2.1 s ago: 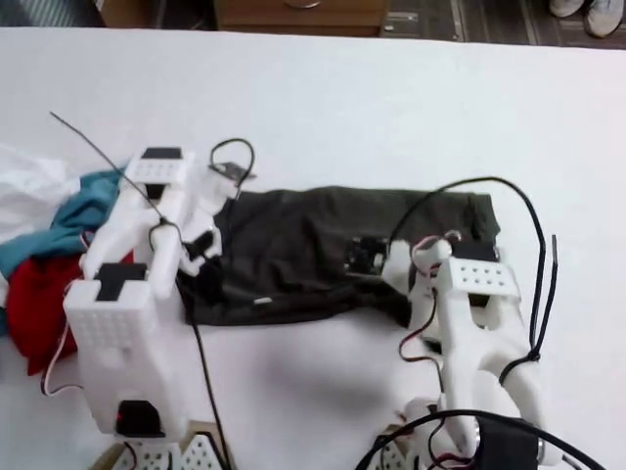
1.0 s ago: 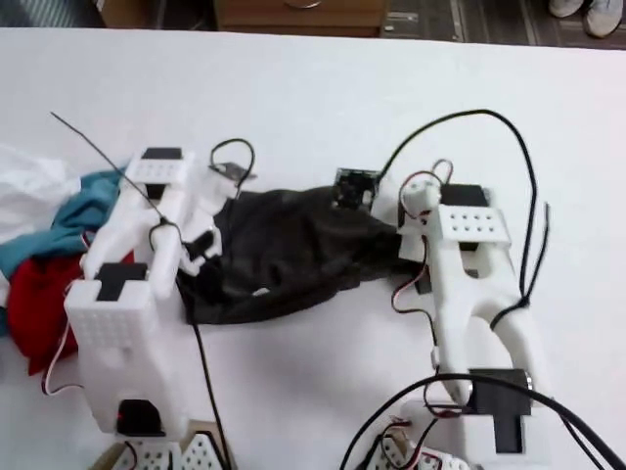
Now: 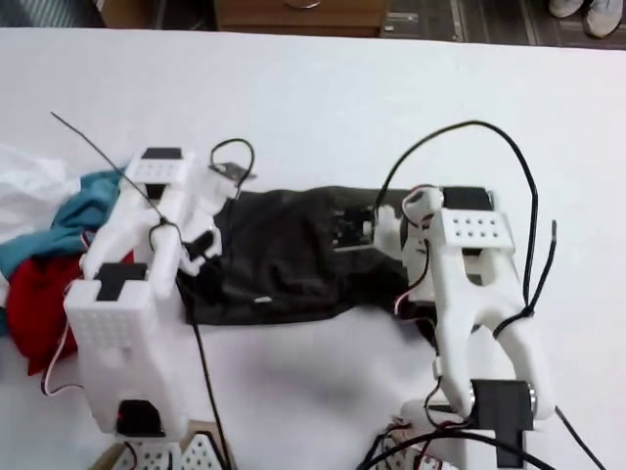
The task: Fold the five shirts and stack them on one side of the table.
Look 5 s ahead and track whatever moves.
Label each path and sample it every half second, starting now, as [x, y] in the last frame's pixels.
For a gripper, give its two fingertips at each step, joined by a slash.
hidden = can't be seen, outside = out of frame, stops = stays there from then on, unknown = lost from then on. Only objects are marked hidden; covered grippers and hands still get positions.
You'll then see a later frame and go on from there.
dark olive shirt: [338, 257] [339, 257] [339, 258] [339, 258] [339, 258] [339, 258] [338, 255] [336, 252] [335, 248] stops
right gripper: [427, 327]/[442, 327] [443, 329]/[458, 331] [458, 330]/[474, 335] [457, 341]/[475, 347] [442, 356]/[461, 363] [449, 345]/[462, 350] [449, 318]/[460, 321] [449, 288]/[459, 289] [458, 258]/[468, 257] [467, 228]/[476, 224] [447, 225]/[455, 220]

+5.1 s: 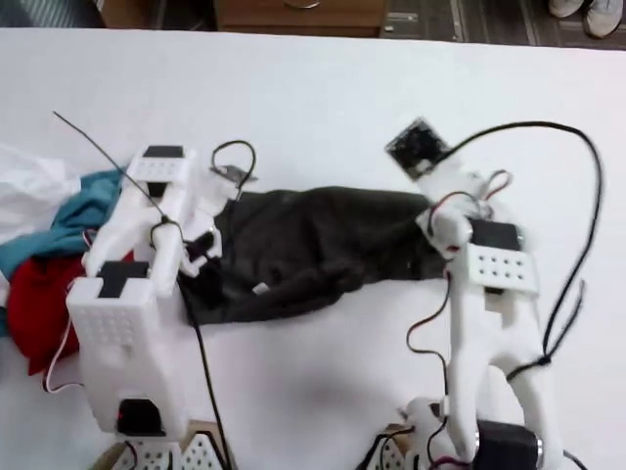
left gripper: [214, 302]/[199, 293] [214, 302]/[199, 293] [215, 303]/[200, 295] [217, 306]/[201, 297] [218, 308]/[203, 299] [221, 311]/[205, 302] stops
right gripper: [441, 226]/[450, 221] [426, 240]/[435, 235] [422, 247]/[432, 243] [421, 252]/[432, 250] [424, 257]/[435, 256] [430, 261]/[441, 261] [431, 256]/[442, 255] [425, 234]/[436, 231] [439, 230]/[450, 226] [431, 272]/[442, 273] [423, 252]/[434, 252]

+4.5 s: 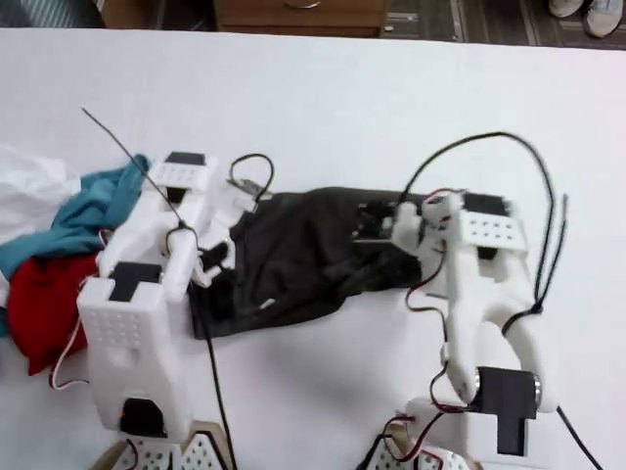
left gripper: [222, 315]/[206, 306] [222, 315]/[206, 306] [222, 315]/[206, 306] [222, 315]/[206, 306] [222, 315]/[206, 306] [222, 315]/[206, 306] [222, 315]/[206, 306] [222, 315]/[206, 306] [221, 313]/[205, 304] [219, 307]/[203, 299] [221, 260]/[188, 251]
right gripper: [431, 272]/[442, 273] [423, 252]/[434, 252] [421, 239]/[432, 235] [430, 246]/[441, 244] [428, 240]/[438, 238] [417, 224]/[427, 221] [420, 193]/[431, 190] [423, 214]/[443, 211] [398, 227]/[421, 218] [423, 224]/[447, 213] [435, 270]/[458, 259]

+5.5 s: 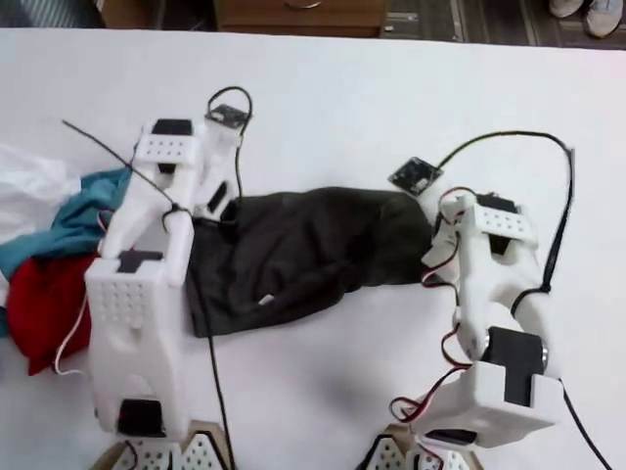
left gripper: [229, 237]/[205, 230] [227, 224]/[211, 218] [220, 206]/[205, 201] [205, 190]/[191, 187] [200, 199]/[186, 195] [195, 206]/[182, 202] [193, 207]/[180, 203] [193, 207]/[180, 203] [200, 200]/[185, 197] [212, 189]/[194, 187] [224, 179]/[202, 176]
right gripper: [434, 275]/[457, 264] [463, 282]/[485, 275] [454, 279]/[475, 270] [417, 269]/[439, 256] [390, 267]/[411, 252] [424, 265]/[445, 252] [454, 261]/[476, 249] [457, 256]/[478, 244] [450, 252]/[472, 240] [438, 249]/[459, 236] [426, 246]/[447, 232]

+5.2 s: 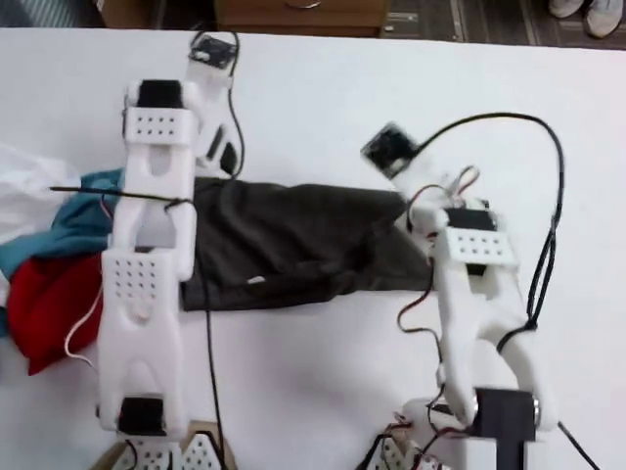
dark olive shirt: [331, 242] [331, 242] [331, 242] [331, 242] [330, 242] [332, 242] [340, 241] [365, 241] [390, 241] [399, 241] [401, 242]
left gripper: [229, 174]/[205, 172] [223, 209]/[191, 205] [213, 236]/[175, 232] [197, 239]/[166, 237] [197, 239]/[179, 236] [212, 237]/[203, 233] [254, 238]/[245, 234] [321, 235]/[313, 229] [390, 230]/[384, 223] [427, 240]/[422, 232] [450, 259]/[446, 252]
right gripper: [421, 245]/[442, 230] [454, 250]/[476, 237] [483, 255]/[505, 243] [490, 260]/[513, 249] [490, 261]/[513, 250] [513, 273]/[536, 263] [571, 302]/[595, 298] outside outside outside outside

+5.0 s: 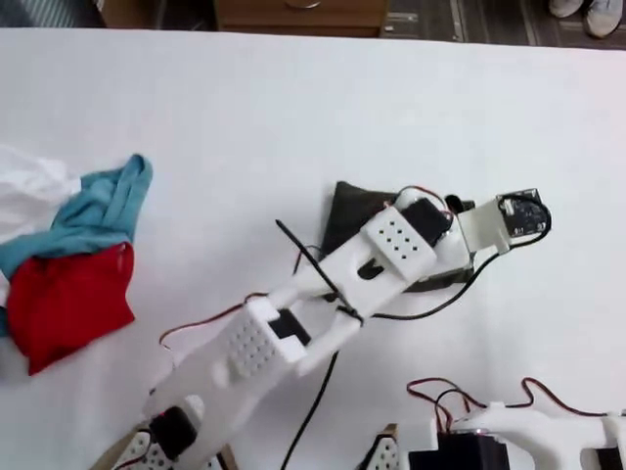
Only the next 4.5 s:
dark olive shirt: [401, 242] [400, 242] [398, 243] [398, 243] [398, 243] [397, 244] [400, 252] [404, 265] stops
left gripper: [450, 259]/[446, 252] [445, 241]/[425, 210] [382, 210]/[353, 188] [401, 251]/[381, 230] [412, 274]/[402, 261] [378, 243]/[366, 230] [387, 247]/[375, 233] [426, 276]/[415, 259] [393, 246]/[380, 233] [359, 216]/[346, 206]

